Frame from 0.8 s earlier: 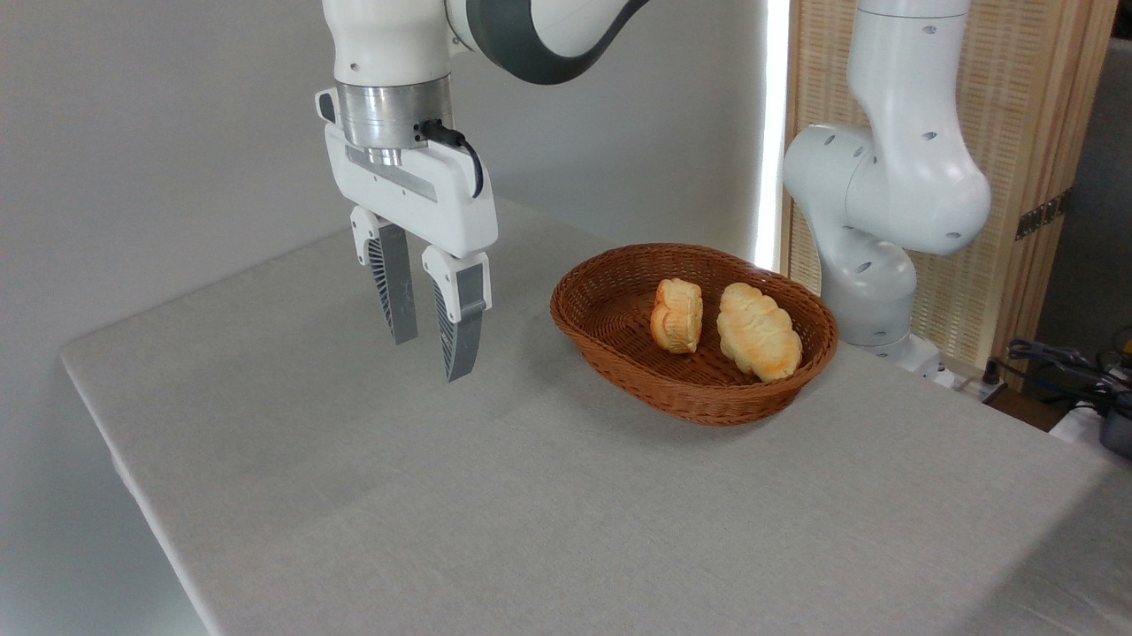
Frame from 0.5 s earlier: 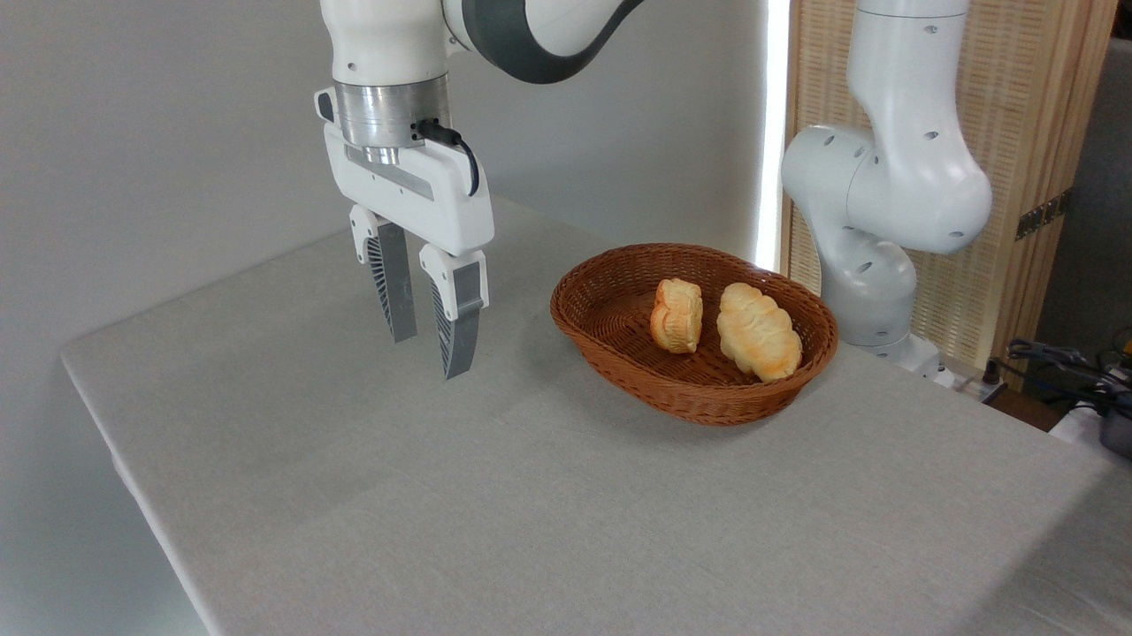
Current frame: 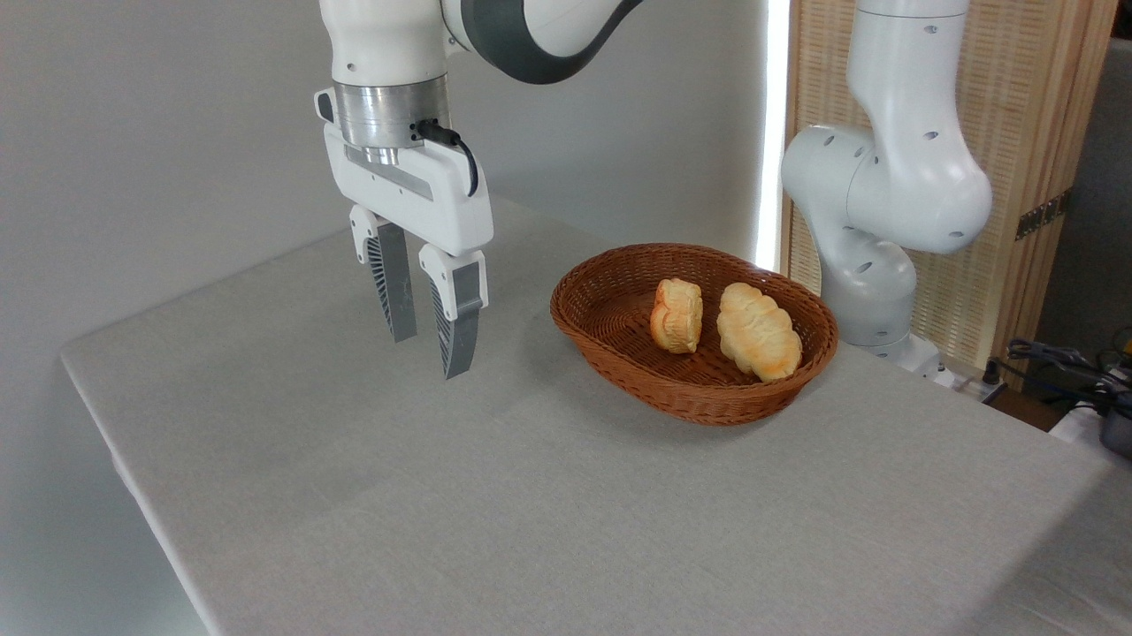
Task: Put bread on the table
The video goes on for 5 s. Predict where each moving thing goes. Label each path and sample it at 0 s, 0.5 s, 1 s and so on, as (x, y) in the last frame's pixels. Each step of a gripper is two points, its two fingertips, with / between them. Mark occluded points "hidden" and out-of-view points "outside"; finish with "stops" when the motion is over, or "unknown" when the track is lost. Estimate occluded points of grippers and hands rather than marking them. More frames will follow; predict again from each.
small round bread roll: (677, 316) (677, 316) (677, 316) (677, 316) (677, 316) (674, 314) (673, 314) (673, 313) (667, 313) (644, 306) (577, 276)
robot gripper: (403, 337)/(456, 375) (461, 332)/(511, 364) (522, 311)/(573, 337) (608, 302)/(663, 322) (646, 300)/(697, 318) (653, 316)/(700, 337) (653, 317)/(692, 334) (653, 318)/(684, 331) (647, 316)/(672, 327) (623, 307)/(651, 320) (555, 272)/(584, 286)

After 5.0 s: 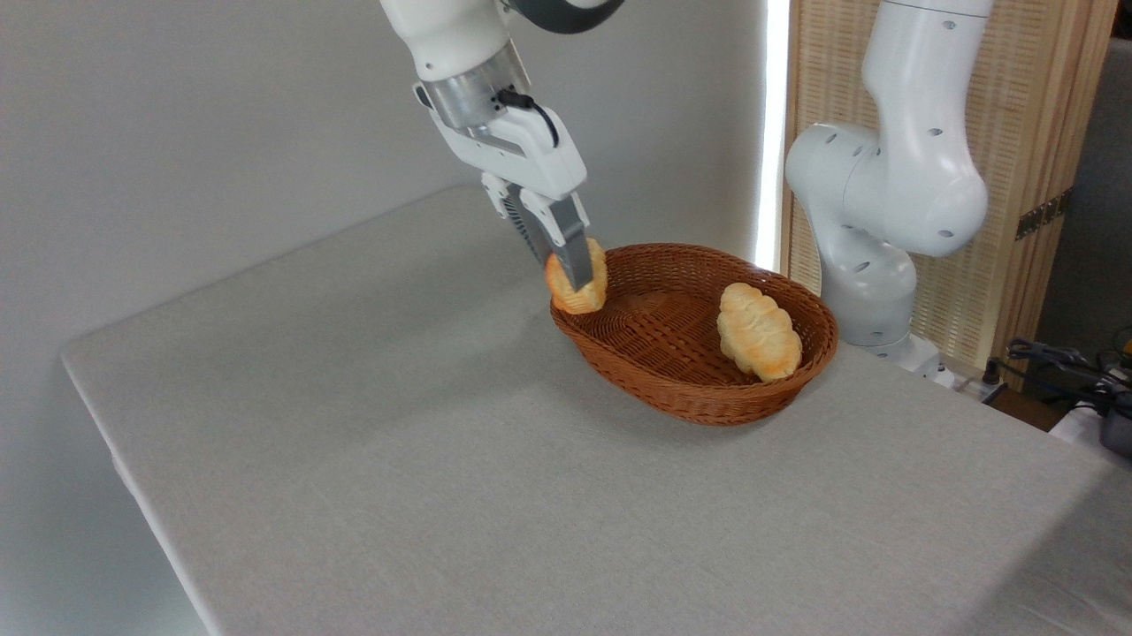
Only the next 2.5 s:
small round bread roll: (577, 276) (513, 320) (450, 365) (424, 382) stops
robot gripper: (555, 272)/(584, 286) (493, 314)/(519, 332) (430, 356)/(454, 377) (393, 363)/(423, 389) (373, 348)/(414, 378) (354, 332)/(405, 367)

